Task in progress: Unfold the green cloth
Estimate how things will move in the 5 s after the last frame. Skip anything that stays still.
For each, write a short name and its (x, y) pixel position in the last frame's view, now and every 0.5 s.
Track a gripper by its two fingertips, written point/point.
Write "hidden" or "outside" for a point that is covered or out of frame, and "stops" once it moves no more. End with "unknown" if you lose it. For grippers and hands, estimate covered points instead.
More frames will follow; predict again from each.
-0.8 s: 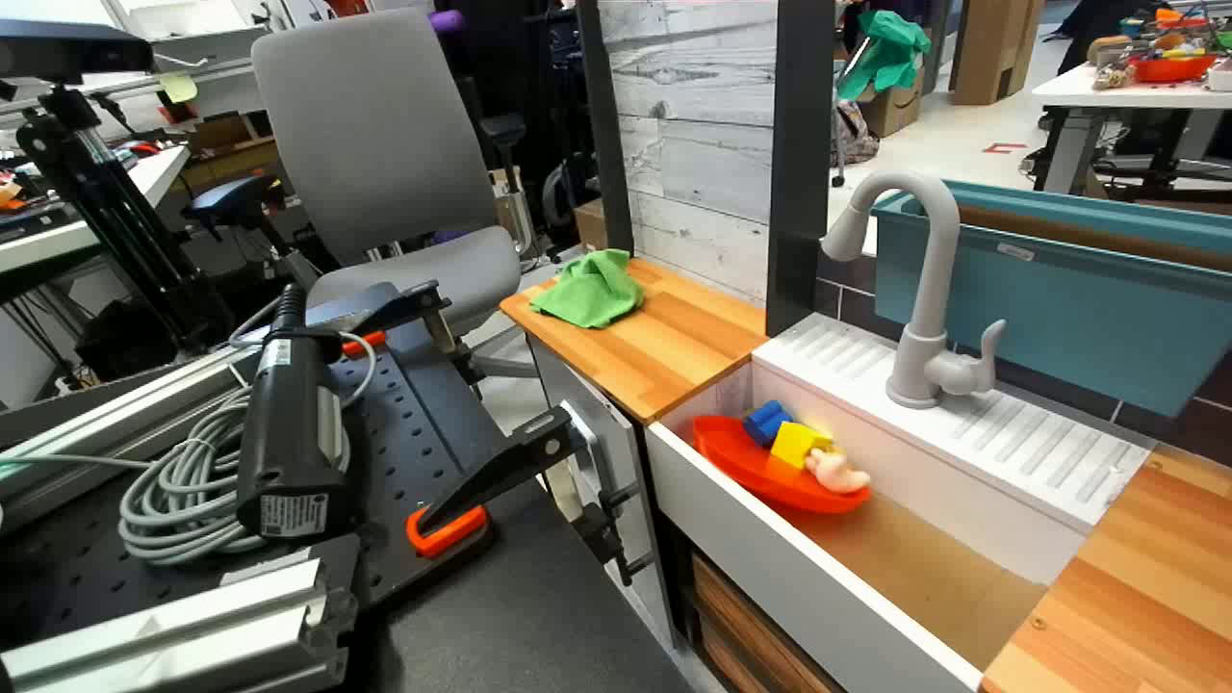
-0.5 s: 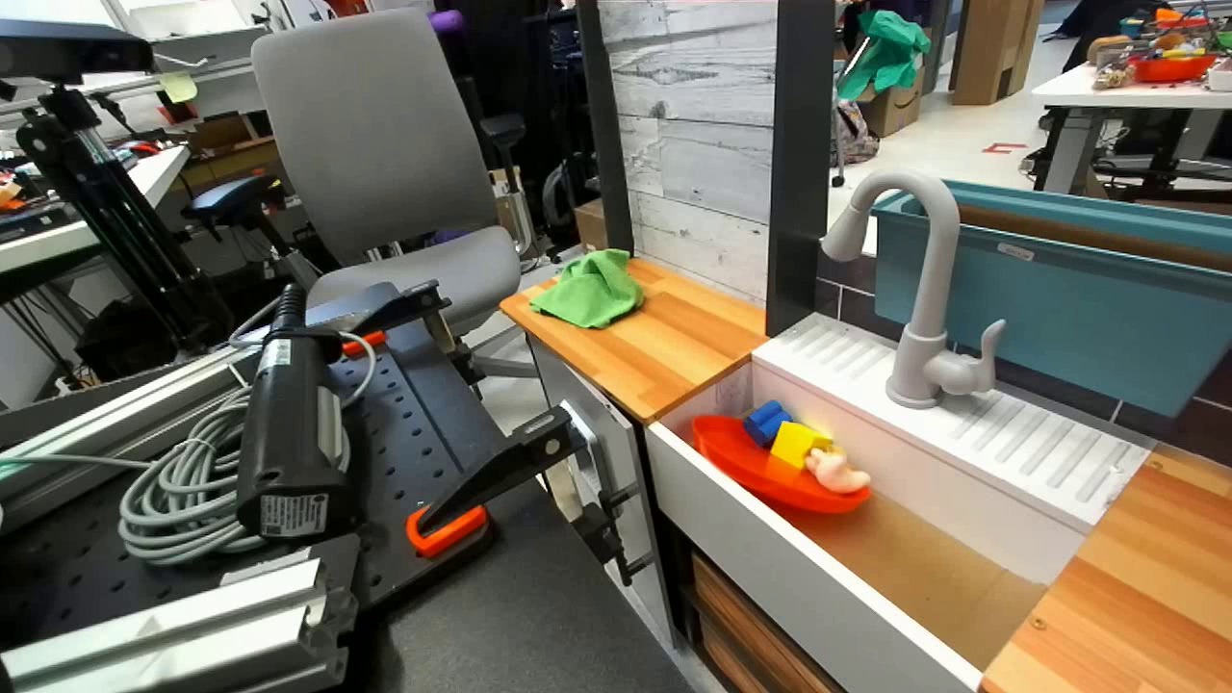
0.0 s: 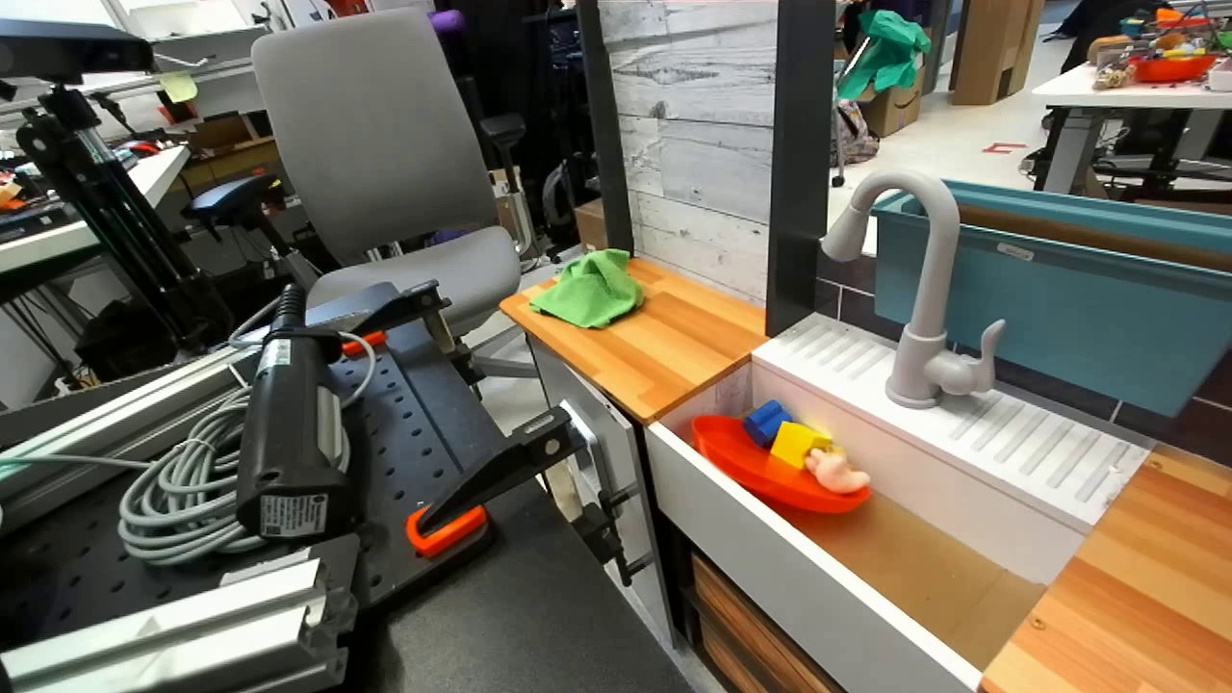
green cloth: (589, 291) (589, 291) (589, 291) (589, 291) (589, 291) (589, 292) (595, 295) (606, 300) (614, 302) stops
gripper: outside (541, 62)/(525, 50) (616, 239)/(601, 212) (628, 253)/(613, 226) (609, 299)/(592, 273) (632, 327)/(611, 300) (637, 333)/(617, 311) (643, 326)/(636, 319) (665, 331)/(662, 327) (656, 316)/(653, 311) (616, 256)/(613, 252)

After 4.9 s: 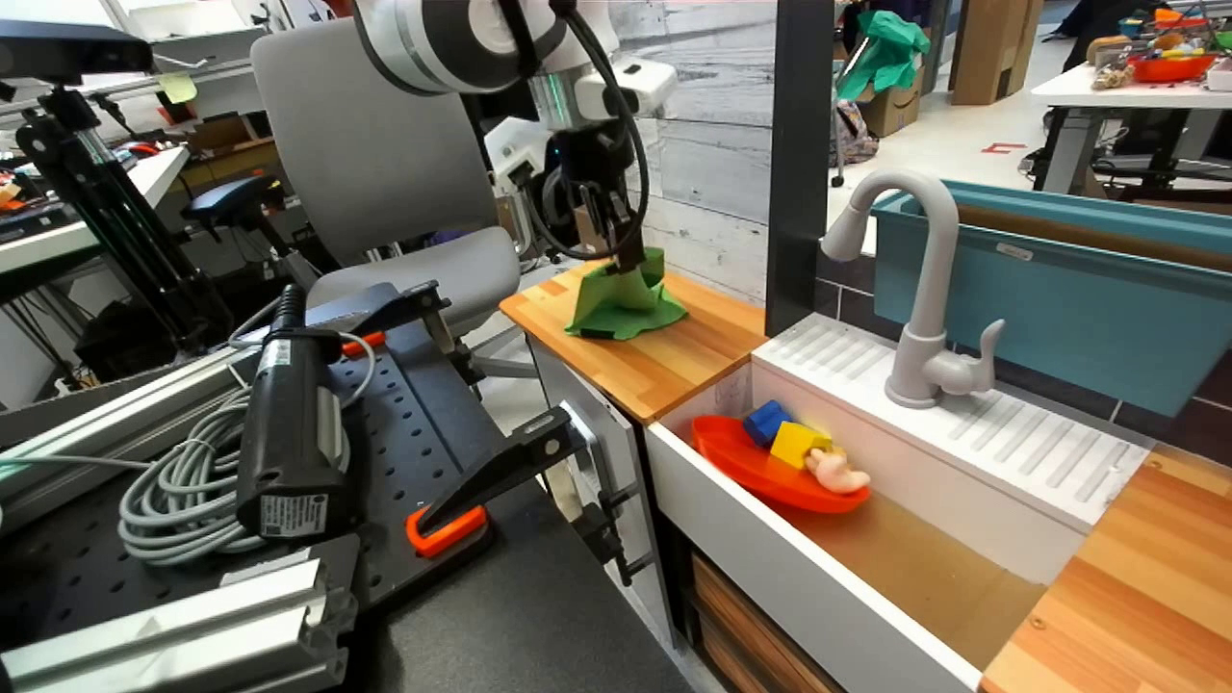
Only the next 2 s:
green cloth: (624, 300) (611, 296) (598, 291) (596, 296) (595, 302)
gripper: (628, 273)/(625, 269) (586, 228)/(583, 225) (558, 238)/(554, 236) (556, 274)/(552, 272) (545, 292)/(541, 290)

